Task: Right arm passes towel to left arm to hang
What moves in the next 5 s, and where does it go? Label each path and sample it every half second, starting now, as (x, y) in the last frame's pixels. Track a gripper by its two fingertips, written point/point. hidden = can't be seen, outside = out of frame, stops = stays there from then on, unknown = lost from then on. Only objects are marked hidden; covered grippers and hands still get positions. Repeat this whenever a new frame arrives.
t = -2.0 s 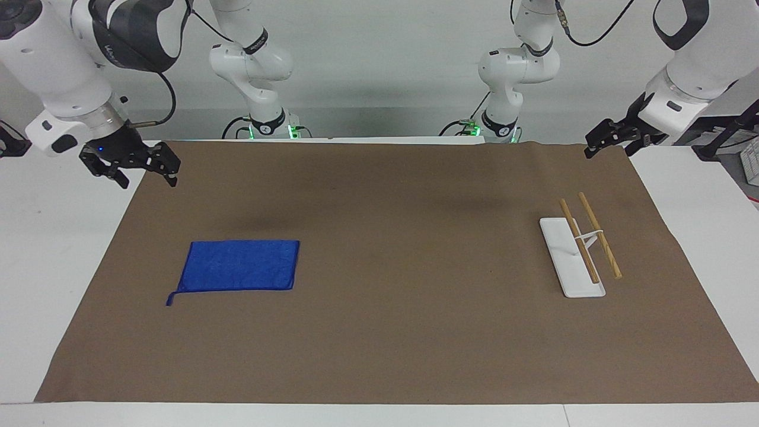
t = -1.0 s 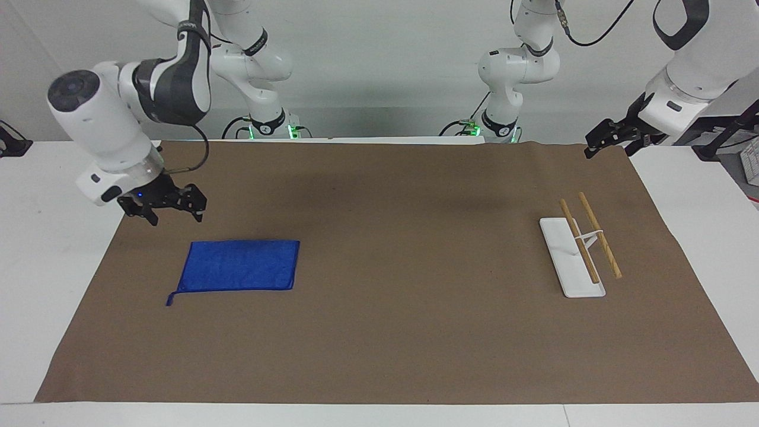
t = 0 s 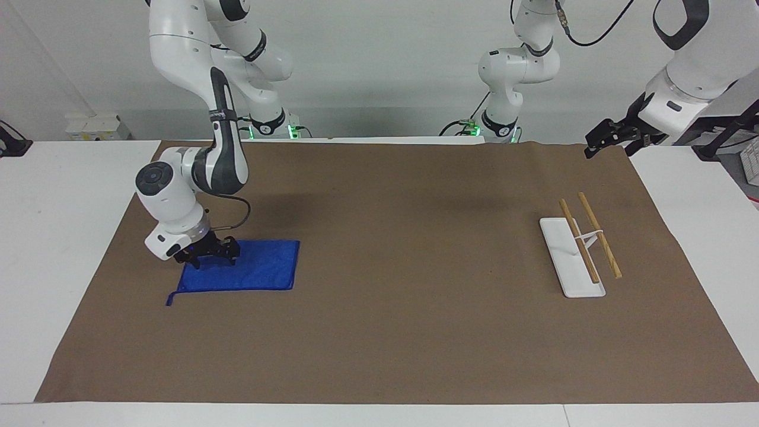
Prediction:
blue towel: (238, 266) (238, 266) (240, 265) (255, 262) (314, 236) (407, 219) (471, 204) (490, 197) stops
left gripper: (198, 268)/(234, 264) (202, 268)/(234, 264) (211, 267)/(229, 265) (234, 259)/(239, 259) (315, 232)/(318, 230) (394, 209)/(398, 207) (454, 195)/(458, 192) (473, 188)/(478, 185) stops
right gripper: (588, 158)/(627, 155) (588, 158)/(627, 155) (588, 158)/(627, 155) (588, 158)/(627, 155) (588, 158)/(627, 155) (585, 161)/(623, 154) (567, 171)/(577, 199) (530, 174)/(545, 206) (524, 180)/(542, 211) (513, 181)/(522, 209) (511, 188)/(515, 207)

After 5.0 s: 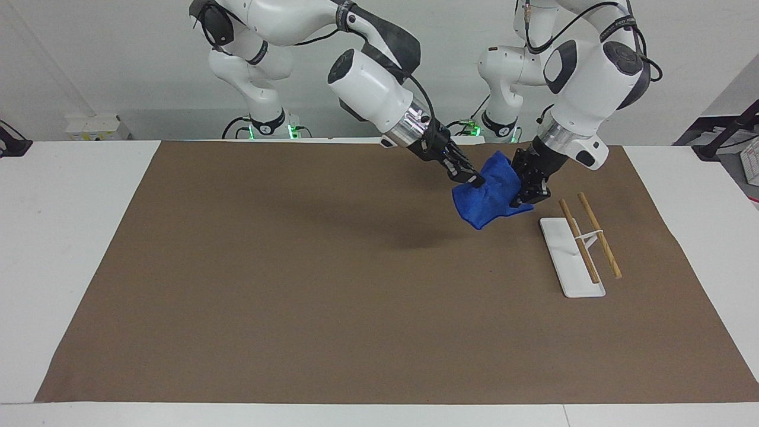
blue towel: (492, 193) (490, 192) (490, 192) (493, 218) (489, 216) (532, 226) (565, 231) (575, 229) (596, 233) (606, 234) (610, 235)
left gripper: (477, 186)/(483, 183) (477, 186)/(483, 183) (477, 186)/(483, 183) (478, 193)/(485, 188) (408, 219)/(433, 226) (290, 233)/(326, 239) (183, 194)/(226, 197) (143, 179)/(188, 184) (135, 177)/(181, 178) stops
right gripper: (511, 189)/(515, 206) (511, 196)/(514, 202) (511, 197)/(514, 202) (512, 200)/(516, 204) (519, 207)/(522, 209) (541, 213)/(545, 216) (577, 220)/(580, 222) (598, 224)/(602, 225) (622, 225)/(627, 226) (637, 227)/(641, 228) (647, 231)/(652, 232)

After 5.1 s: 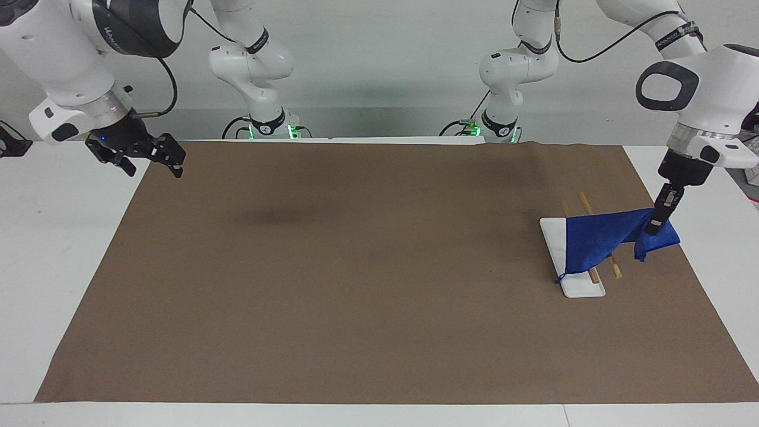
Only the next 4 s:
blue towel: (611, 236) (613, 236) (611, 235) (600, 233) (591, 226) (579, 233) stops
right gripper: (649, 232)/(653, 234) (652, 231)/(657, 232) (651, 226)/(655, 228) (634, 217)/(639, 219) (621, 205)/(626, 208) (623, 203)/(628, 206) (638, 184)/(645, 189) (613, 166)/(619, 171) (601, 158)/(606, 163)

